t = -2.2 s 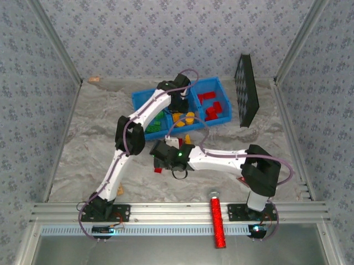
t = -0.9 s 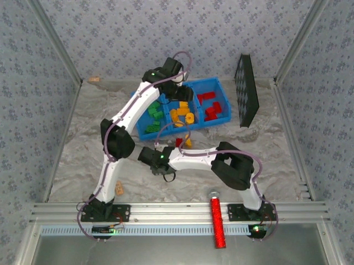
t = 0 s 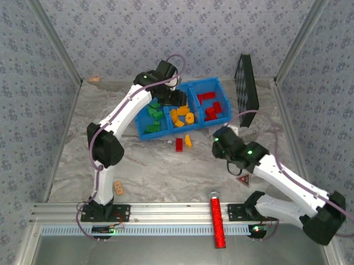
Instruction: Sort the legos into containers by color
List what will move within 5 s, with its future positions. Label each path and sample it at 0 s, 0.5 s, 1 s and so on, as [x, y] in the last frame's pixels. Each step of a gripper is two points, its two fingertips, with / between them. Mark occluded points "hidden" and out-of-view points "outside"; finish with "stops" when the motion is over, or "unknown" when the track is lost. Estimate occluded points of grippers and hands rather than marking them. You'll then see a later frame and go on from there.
small red lego brick: hidden hidden [225, 93] [216, 91] [209, 91] hidden hidden [208, 103] stops
robot's left gripper: [174, 104]/[183, 104] [171, 128]/[182, 128] [177, 137]/[189, 137] [180, 142]/[192, 141] [181, 145]/[193, 144] [184, 145]/[195, 144] [186, 144]/[196, 142] [185, 145]/[191, 144] [185, 142]/[189, 142] [184, 100]/[188, 99] [180, 103]/[184, 103]
robot's right gripper: [217, 147]/[222, 148] [235, 124]/[240, 125] [225, 97]/[229, 97] [214, 93]/[219, 91] [210, 96]/[214, 94] [207, 98]/[214, 96] [209, 100]/[216, 97] [210, 98]/[218, 95] [223, 119]/[233, 119] [221, 145]/[232, 147] [204, 155]/[219, 157]

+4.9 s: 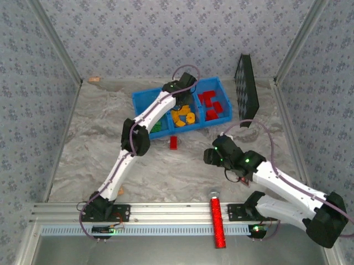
robot's left gripper: [180, 101]/[184, 100] [179, 105]/[183, 105] [176, 106]/[184, 105] [170, 91]/[181, 90] [148, 91]/[160, 88] [122, 102]/[135, 98] [112, 104]/[126, 100] [112, 128]/[126, 126] [115, 146]/[128, 142] [112, 163]/[131, 155] [113, 166]/[132, 158]
robot's right gripper: [208, 155]/[220, 156] [188, 155]/[203, 155] [173, 150]/[187, 148] [165, 146]/[178, 145] [163, 144]/[174, 142] [170, 145]/[180, 143] [180, 144]/[186, 143] [193, 128]/[197, 128] [209, 96]/[213, 96] [208, 95]/[212, 95] [206, 99]/[212, 100]

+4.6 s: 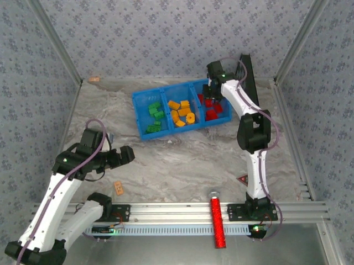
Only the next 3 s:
robot's left gripper: [112, 163]/[132, 156] [113, 165]/[132, 158] [94, 132]/[117, 128] [89, 140]/[108, 134] [100, 128]/[119, 126] stops
robot's right gripper: [207, 97]/[212, 97] [205, 99]/[213, 100] [210, 88]/[230, 88] [234, 124]/[255, 126] [236, 137]/[256, 139] [236, 128]/[255, 129] [234, 128]/[252, 128]

